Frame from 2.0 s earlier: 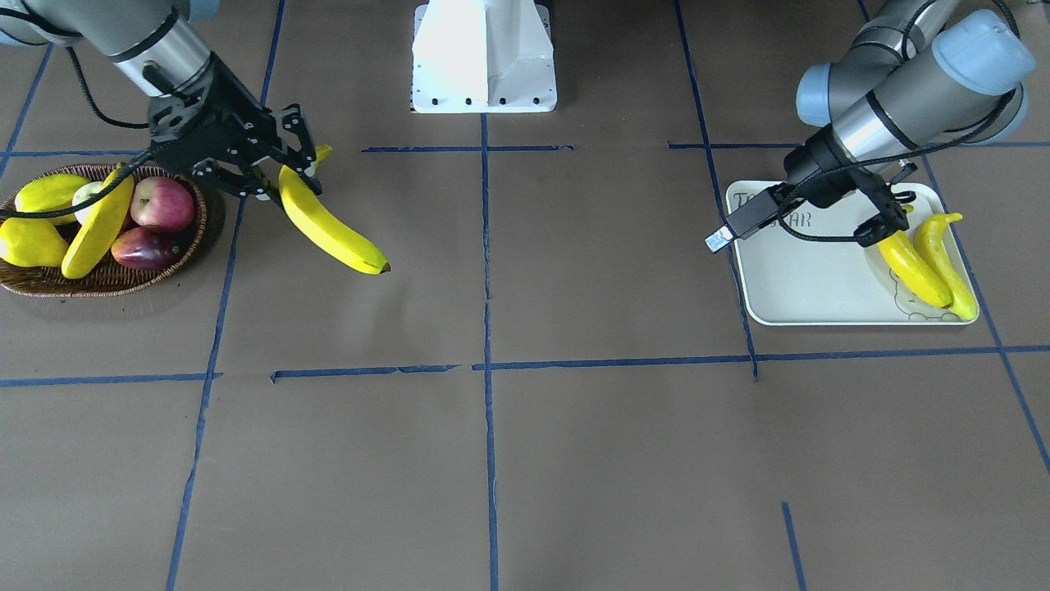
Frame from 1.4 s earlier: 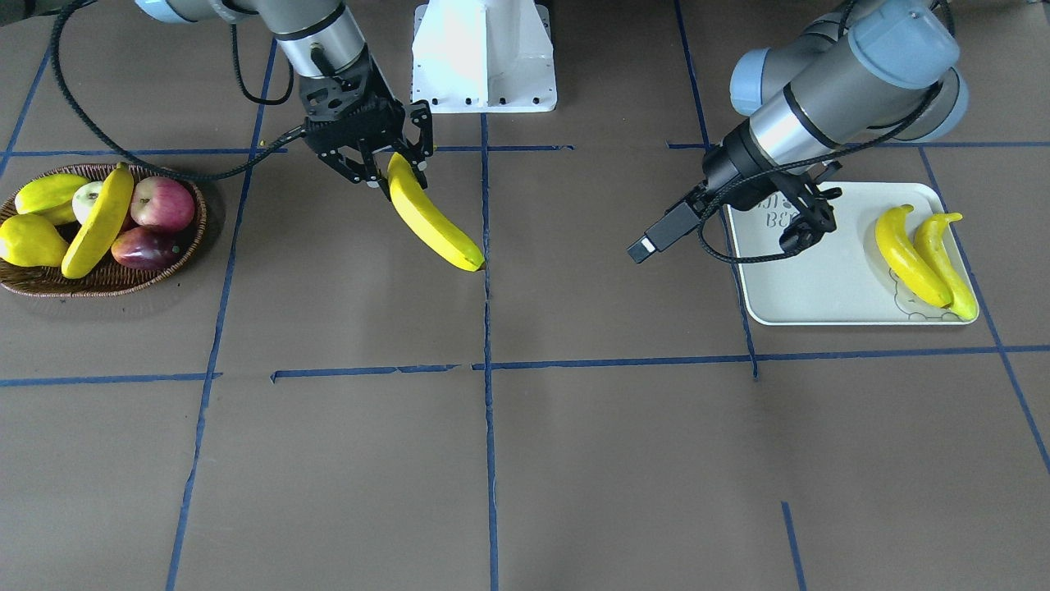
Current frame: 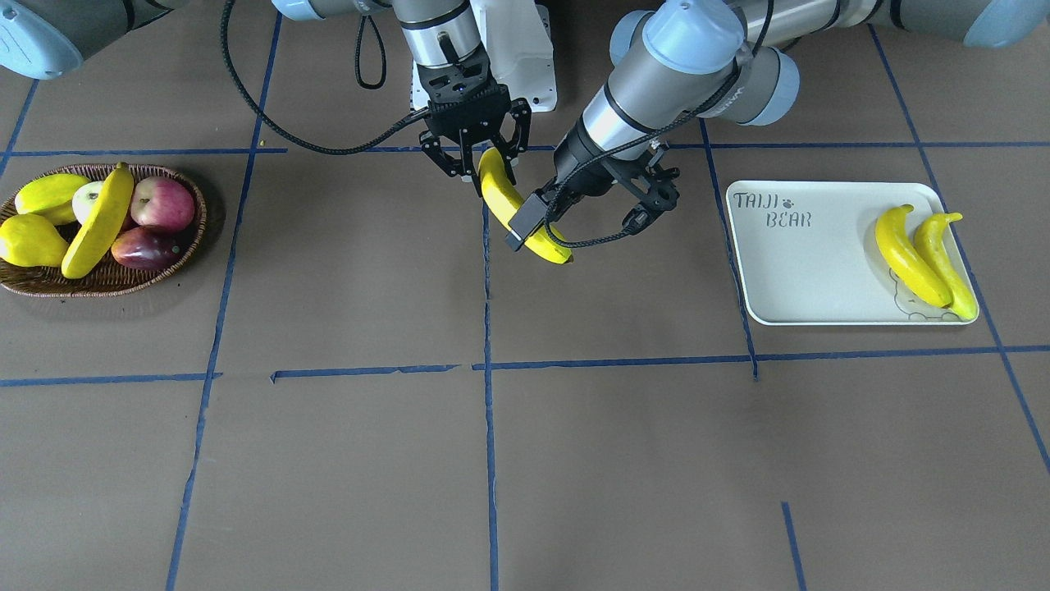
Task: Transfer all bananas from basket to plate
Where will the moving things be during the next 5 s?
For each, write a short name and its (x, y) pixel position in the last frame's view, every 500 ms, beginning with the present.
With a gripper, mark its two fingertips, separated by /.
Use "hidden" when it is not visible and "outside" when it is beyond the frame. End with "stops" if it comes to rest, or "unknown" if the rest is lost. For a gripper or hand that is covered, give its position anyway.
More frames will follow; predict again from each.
yellow banana: (517, 210) (535, 211) (553, 211) (571, 212) (662, 224) (761, 237) (832, 244) (869, 254) (875, 263) stops
robot's left gripper: (548, 218)/(512, 244) (535, 230)/(521, 240) (536, 229)/(524, 238) (578, 233)/(567, 242) (660, 251)/(650, 260) (767, 259)/(755, 267) (867, 266)/(854, 272) (880, 282)/(870, 289) (890, 277)/(878, 284) (901, 253)/(871, 265) (907, 248)/(875, 258)
robot's right gripper: (513, 182)/(485, 192) (515, 181)/(482, 193) (527, 164)/(464, 188) (480, 150)/(416, 175) (407, 158)/(339, 180) (324, 163)/(254, 188) (308, 166)/(239, 191) (308, 169)/(238, 193) (309, 168)/(239, 192) (297, 163)/(227, 186) (205, 153)/(132, 174)

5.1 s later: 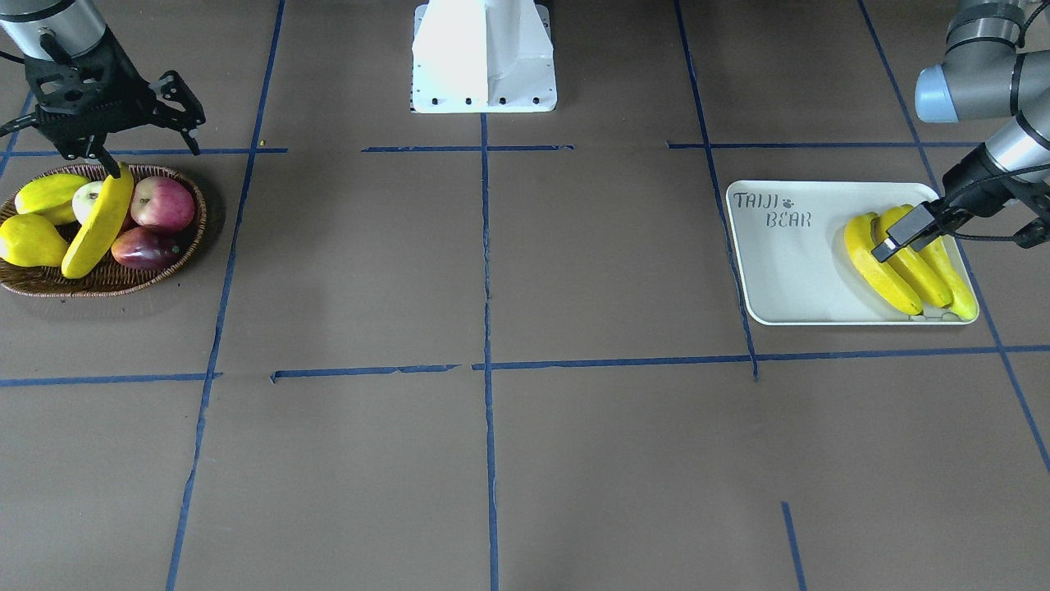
yellow banana: (100, 223) (100, 223) (100, 223) (100, 223) (99, 223) (96, 224) (93, 225) (89, 221) (83, 213) (78, 205) (116, 189)
robot's right gripper: (196, 152)/(123, 173) (146, 187)/(70, 200) (132, 219)/(66, 226) (132, 226)/(71, 232) (131, 221)/(72, 226) (127, 218)/(70, 222) (127, 216)/(74, 220) (119, 216)/(80, 219) (112, 203)/(77, 206) (95, 187)/(61, 188) (115, 163)/(80, 166)

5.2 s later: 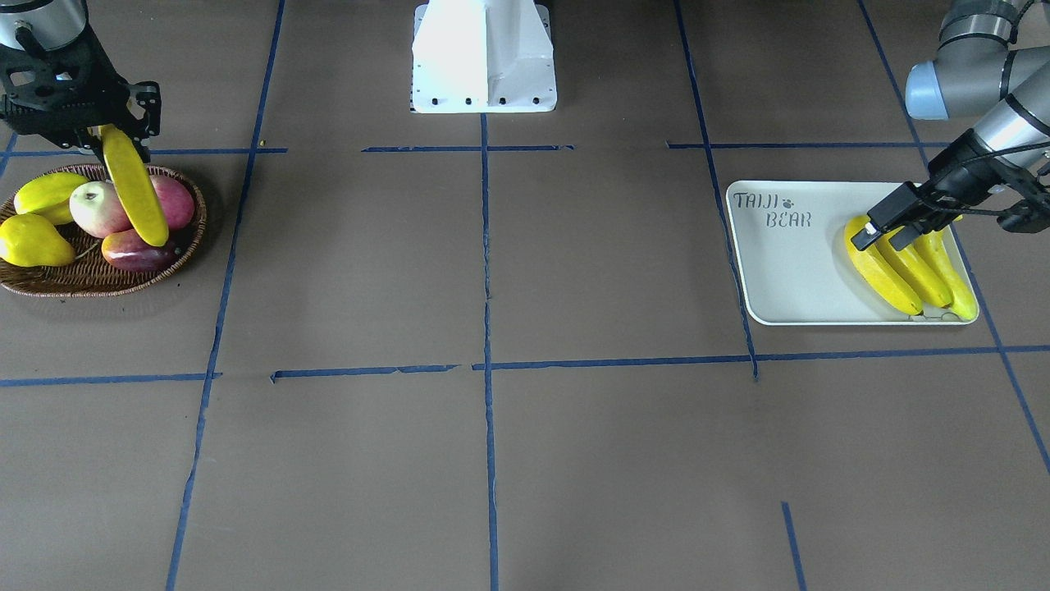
yellow banana: (131, 182) (212, 194) (293, 207) (374, 219) (431, 213) (487, 206) (508, 203) (511, 202) (521, 205) (534, 209) (548, 213)
robot's left gripper: (890, 248)/(856, 247) (855, 253)/(819, 246) (781, 252)/(748, 251) (692, 239)/(665, 251) (617, 232)/(587, 248) (571, 221)/(539, 242) (537, 214)/(507, 236) (529, 213)/(503, 233) (519, 221)/(507, 229) (522, 222)/(511, 230) (540, 229)/(530, 238)
robot's right gripper: (143, 159)/(109, 164) (222, 192)/(194, 200) (322, 208)/(301, 219) (396, 194)/(376, 206) (467, 181)/(447, 195) (505, 179)/(485, 192) (515, 175)/(495, 189) (517, 173)/(497, 187) (517, 173)/(497, 187) (523, 164)/(486, 189) (512, 158)/(465, 191)

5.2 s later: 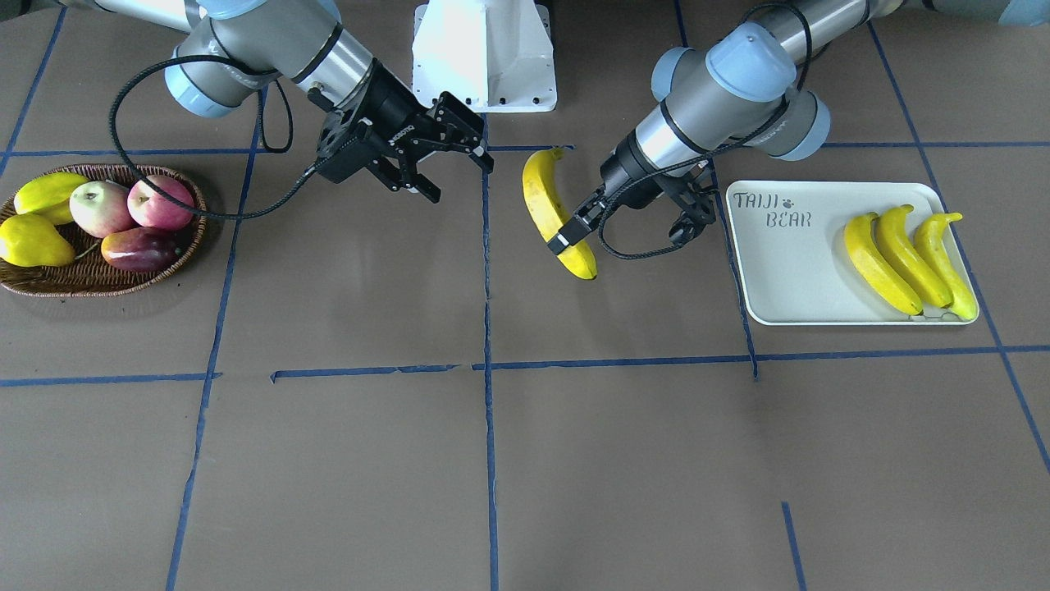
yellow banana: (553, 215) (633, 218) (714, 222) (786, 230) (833, 244) (845, 259) (847, 264) (849, 269) stops
robot's left gripper: (558, 238)/(549, 247) (623, 252)/(613, 261) (707, 243)/(694, 251) (799, 245)/(786, 254) (846, 267)/(834, 277) (861, 279)/(851, 290) (869, 281)/(852, 296) (910, 266)/(874, 290) (986, 246)/(938, 253) outside/(995, 207) outside/(1047, 172)
robot's right gripper: (494, 167)/(446, 196) (418, 198)/(362, 213) (339, 192)/(272, 202) (223, 192)/(151, 211) (138, 192)/(64, 216) (134, 191)/(59, 215) (133, 191)/(59, 214) (119, 190)/(43, 215) (18, 181)/outside outside outside

